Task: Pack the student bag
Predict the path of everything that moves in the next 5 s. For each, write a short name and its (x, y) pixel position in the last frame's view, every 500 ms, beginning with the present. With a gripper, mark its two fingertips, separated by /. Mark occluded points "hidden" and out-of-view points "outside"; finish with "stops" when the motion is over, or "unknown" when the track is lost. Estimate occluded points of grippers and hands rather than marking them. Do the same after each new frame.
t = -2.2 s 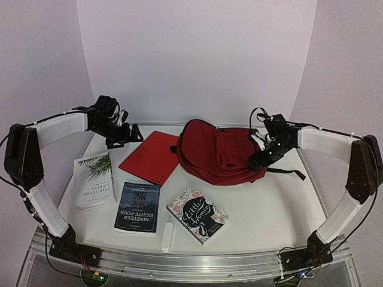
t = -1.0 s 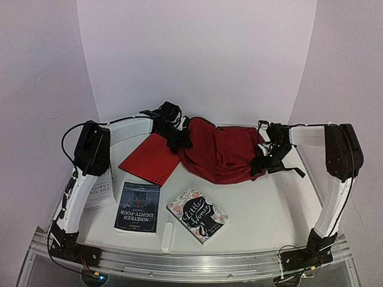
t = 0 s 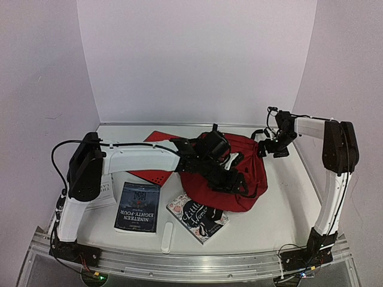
left gripper: (245, 194)/(248, 193) (225, 194)/(228, 193) (204, 194)/(206, 193) (184, 191)/(186, 189) (178, 169)/(181, 166) (180, 164)/(185, 160) (188, 166)/(191, 163) (188, 165)/(190, 162) (186, 166)/(188, 164) (185, 169)/(187, 167) (185, 170)/(187, 168)
right gripper: (258, 156)/(274, 157) (240, 170)/(252, 171) (222, 185)/(229, 186) (205, 199)/(209, 201) (204, 209)/(207, 211) (204, 209)/(207, 211) (204, 209)/(207, 211) (204, 209)/(207, 211) (201, 193)/(206, 195) (193, 169)/(199, 170) (188, 166)/(191, 168)

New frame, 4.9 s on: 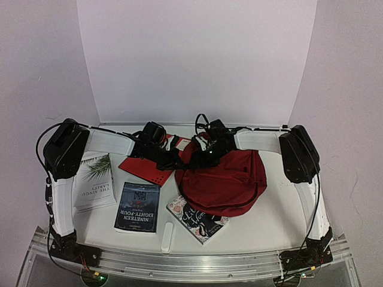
left gripper: (185, 169)/(187, 167) (184, 174)/(186, 172) (185, 184)/(187, 181) (187, 200)/(189, 197) (183, 202)/(186, 199) (172, 193)/(177, 187) (164, 187)/(174, 173) (157, 182)/(168, 167) (151, 176)/(162, 165) (152, 176)/(163, 165) (165, 180)/(177, 170)
right gripper: (187, 167)/(191, 169) (190, 163)/(192, 164) (190, 161)/(193, 163) (192, 160)/(195, 161) (192, 161)/(197, 162) (190, 171)/(197, 174) (188, 192)/(196, 199) (186, 201)/(195, 209) (185, 202)/(194, 209) stops

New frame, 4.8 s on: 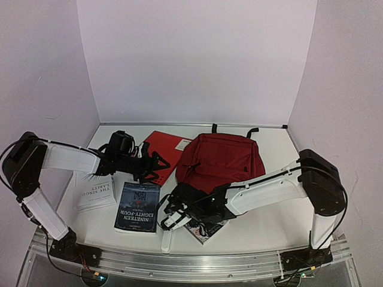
left gripper: (159, 177)/(171, 166) (172, 181)/(181, 174) (178, 179)/(181, 177) (173, 174)/(176, 172) (161, 169)/(171, 163) (167, 181)/(159, 171) (182, 197)/(178, 183) (193, 204)/(191, 193) (186, 197)/(186, 193) (188, 192)/(188, 189) (197, 196)/(197, 193)
right gripper: (185, 200)/(194, 208) (190, 203)/(195, 207) (197, 207)/(200, 209) (210, 206)/(213, 208) (209, 208)/(212, 210) (205, 205)/(208, 207) (202, 202)/(207, 203) (203, 200)/(207, 202) (215, 199)/(217, 201) (220, 197)/(223, 199) (221, 197)/(224, 199)

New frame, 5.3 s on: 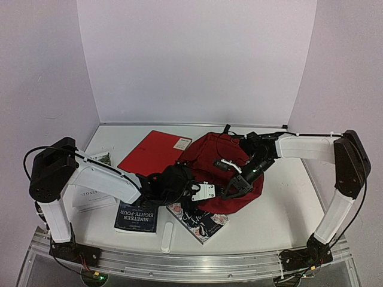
left gripper: (204, 203)/(203, 200) (200, 204)/(200, 201) (200, 203)/(200, 200) (212, 196)/(212, 193) (214, 202)/(214, 199) (213, 206)/(212, 203) (209, 202)/(207, 198) (206, 195)/(202, 190) (185, 184)/(181, 179) (163, 180)/(167, 172) (165, 182)/(168, 174)
right gripper: (221, 197)/(224, 199) (231, 194)/(233, 195) (239, 191)/(242, 193) (245, 190)/(248, 192) (248, 189)/(250, 191) (249, 189)/(252, 191) (244, 188)/(248, 190) (236, 186)/(244, 189) (221, 194)/(227, 197) (204, 202)/(209, 205) (208, 183)/(211, 185)

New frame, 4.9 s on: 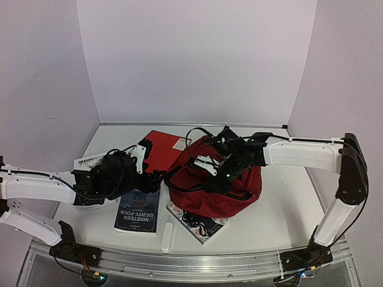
red backpack: (215, 176) (216, 176) (222, 175) (230, 168) (235, 164) (239, 166) stops
left gripper: (163, 181)/(167, 172) (170, 184)/(172, 179) (188, 181)/(190, 178) (187, 165)/(189, 162) (186, 156)/(188, 153) (188, 160)/(191, 156) (184, 162)/(188, 157) (174, 165)/(178, 159) (155, 166)/(158, 160) (141, 177)/(146, 169) (137, 179)/(141, 172)
right gripper: (205, 190)/(208, 191) (217, 167)/(220, 169) (244, 144)/(246, 146) (260, 140)/(262, 142) (264, 145)/(267, 147) (261, 147)/(265, 151) (250, 142)/(256, 146) (239, 142)/(246, 145) (243, 133)/(249, 137) (202, 125)/(215, 129) (175, 150)/(188, 153)

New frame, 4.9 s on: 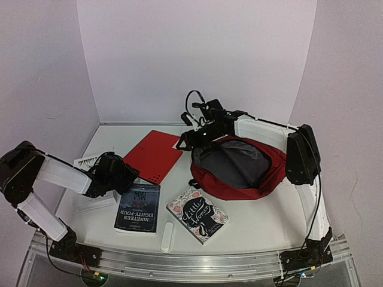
red folder with white label: (154, 155) (155, 155) (157, 153) (160, 150) (166, 146) (169, 143) (163, 141) (154, 146) (147, 164) (145, 167) (144, 169)
dark blue Nineteen Eighty-Four book: (138, 207) (138, 207) (138, 207) (138, 207) (139, 202) (140, 198) stops
left gripper: (135, 179)/(139, 172) (142, 179)/(146, 170) (148, 177)/(151, 168) (151, 172)/(153, 163) (155, 165)/(157, 158) (158, 162)/(160, 158) (151, 157)/(153, 153) (140, 161)/(143, 157) (130, 183)/(133, 179) (130, 188)/(134, 180) (130, 192)/(136, 181)
right gripper: (176, 148)/(189, 150) (172, 157)/(184, 160) (167, 167)/(177, 170) (165, 171)/(175, 174) (165, 171)/(175, 175) (165, 173)/(175, 177) (170, 158)/(182, 163) (173, 154)/(185, 159) (169, 152)/(180, 157) (171, 157)/(181, 163) (172, 162)/(181, 167)

